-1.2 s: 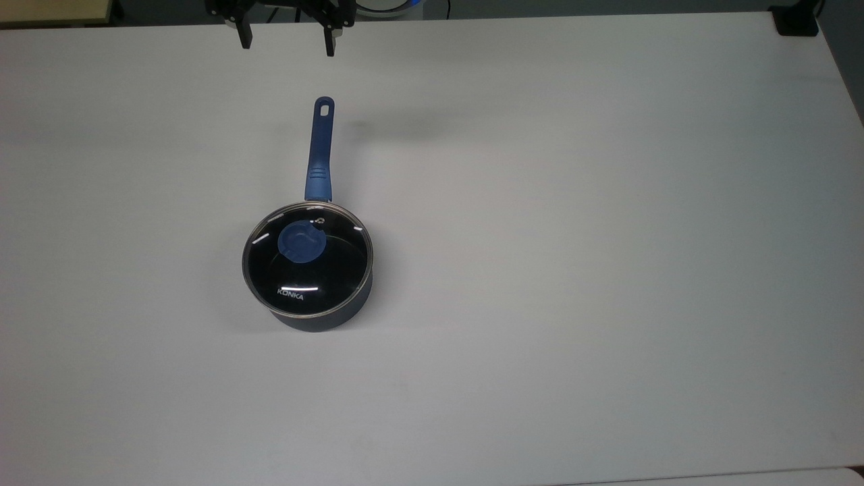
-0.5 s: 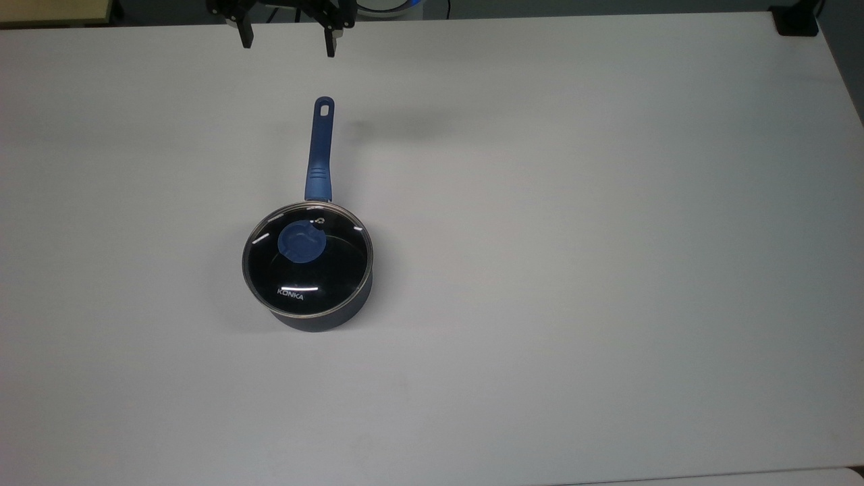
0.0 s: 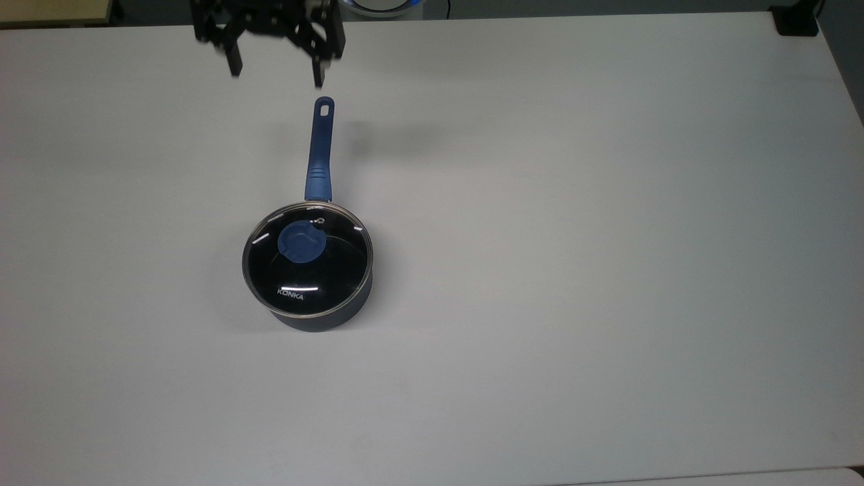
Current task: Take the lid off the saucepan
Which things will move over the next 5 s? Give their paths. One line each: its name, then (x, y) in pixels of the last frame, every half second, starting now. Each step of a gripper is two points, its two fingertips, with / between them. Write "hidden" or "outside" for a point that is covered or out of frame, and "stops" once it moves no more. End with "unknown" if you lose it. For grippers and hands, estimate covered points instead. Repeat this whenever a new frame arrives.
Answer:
glass lid with blue knob: (308, 259) (308, 259) (308, 259) (308, 259) (308, 259) (308, 259) (308, 259) (307, 257) (293, 234) (245, 166) (212, 119)
black two-finger gripper: (235, 76)/(319, 86) (240, 170)/(312, 192) (254, 213)/(318, 240) (269, 233)/(330, 260) (277, 240)/(327, 263) (276, 239)/(321, 261) (275, 239)/(320, 262) (274, 237)/(319, 259) (261, 215)/(308, 236) (211, 152)/(262, 165) (180, 114)/(228, 117)

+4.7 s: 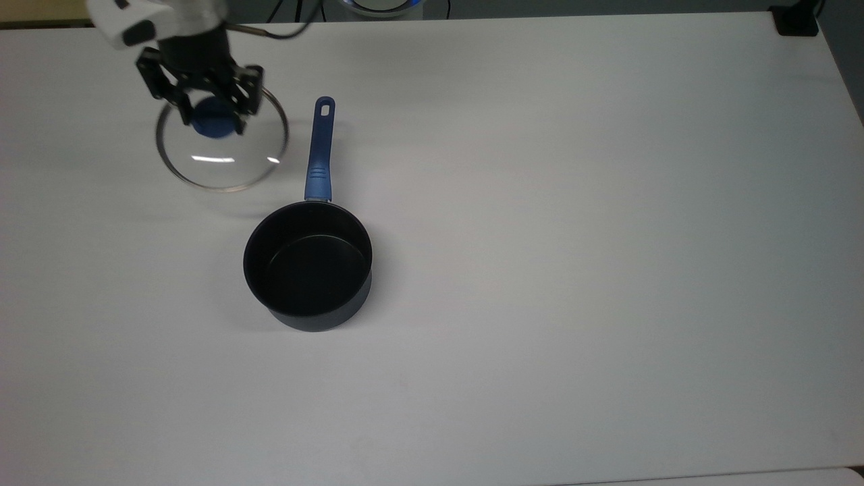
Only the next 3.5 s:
glass lid with blue knob: (223, 136) (207, 112) (235, 133) (255, 158) stops
black two-finger gripper: (188, 124)/(240, 134) (176, 110)/(222, 109) (204, 129)/(248, 126) (226, 150)/(269, 148) (211, 145)/(274, 145) (182, 45)/(255, 54) (218, 17)/(299, 27) (221, 42)/(304, 54)

